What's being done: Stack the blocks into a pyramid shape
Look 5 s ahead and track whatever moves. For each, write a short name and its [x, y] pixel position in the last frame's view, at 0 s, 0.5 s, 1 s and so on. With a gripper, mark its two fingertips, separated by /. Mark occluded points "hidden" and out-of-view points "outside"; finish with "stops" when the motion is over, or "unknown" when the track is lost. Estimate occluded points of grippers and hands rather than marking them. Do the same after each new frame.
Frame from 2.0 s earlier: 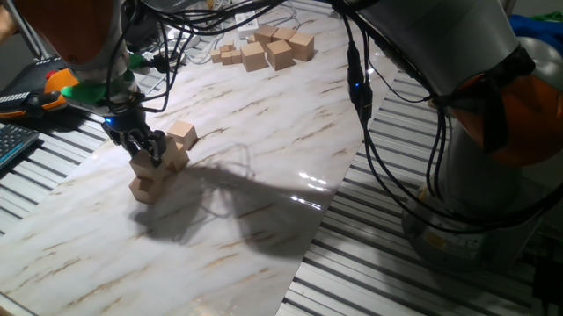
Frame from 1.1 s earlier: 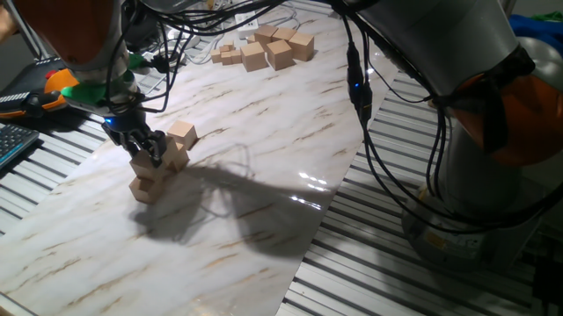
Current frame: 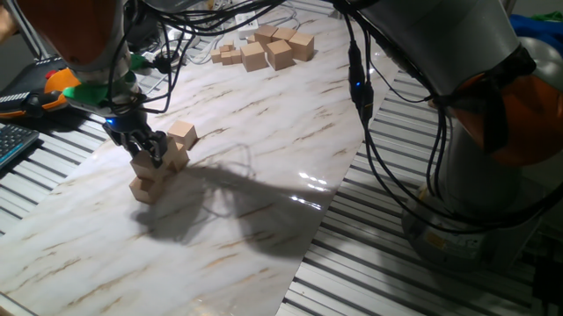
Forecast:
gripper: [139, 156]/[156, 162] [139, 156]/[157, 162] [140, 157]/[157, 163] [140, 157]/[158, 163] [141, 157]/[158, 163] [141, 158]/[159, 164] [136, 155]/[160, 164] [132, 152]/[161, 162] [125, 139]/[158, 149] [132, 116]/[168, 121] [152, 109]/[184, 116]

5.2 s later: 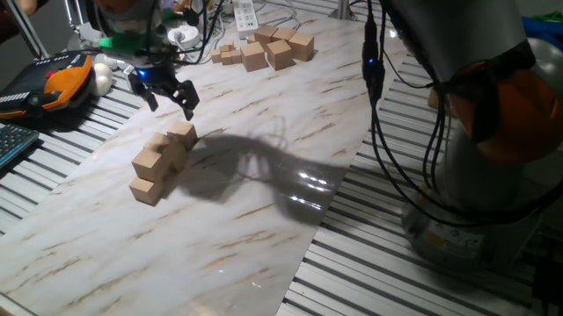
wooden cube: [182, 135] [182, 135] [182, 135] [182, 135] [182, 135] [183, 135] [182, 133] [172, 124] [163, 121] [154, 118] [149, 120]
gripper: [155, 107]/[188, 116] [159, 112]/[190, 121] [164, 122]/[193, 131] [166, 124]/[194, 134] [168, 127]/[192, 135] [170, 130]/[192, 138] [170, 130]/[187, 135] [164, 118]/[181, 122] [159, 110]/[177, 115] [143, 105]/[162, 109] [136, 115]/[155, 120]

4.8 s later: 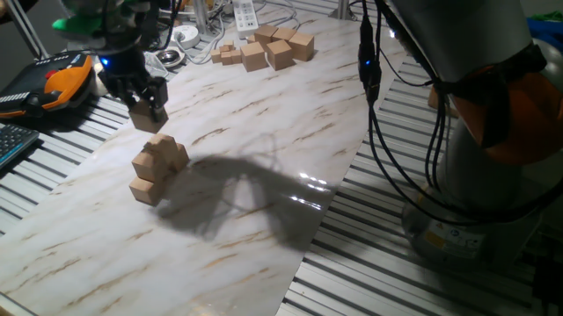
wooden cube: [149, 116] [149, 127] [147, 134] [146, 139] stops
gripper: [138, 111]/[157, 116] [137, 124]/[156, 129] [138, 128]/[156, 134] [137, 133]/[155, 139] [137, 135]/[155, 142] stops

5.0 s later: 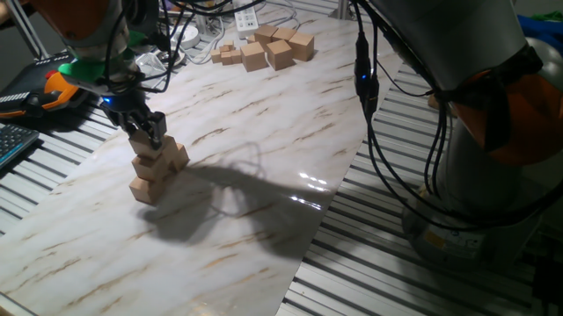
gripper: [137, 137]/[155, 143] [138, 138]/[155, 144] [134, 136]/[158, 145] [128, 128]/[161, 140] [129, 117]/[163, 127] [138, 110]/[166, 115] [153, 105]/[169, 105] [171, 97]/[172, 97] [175, 97]/[175, 97] stops

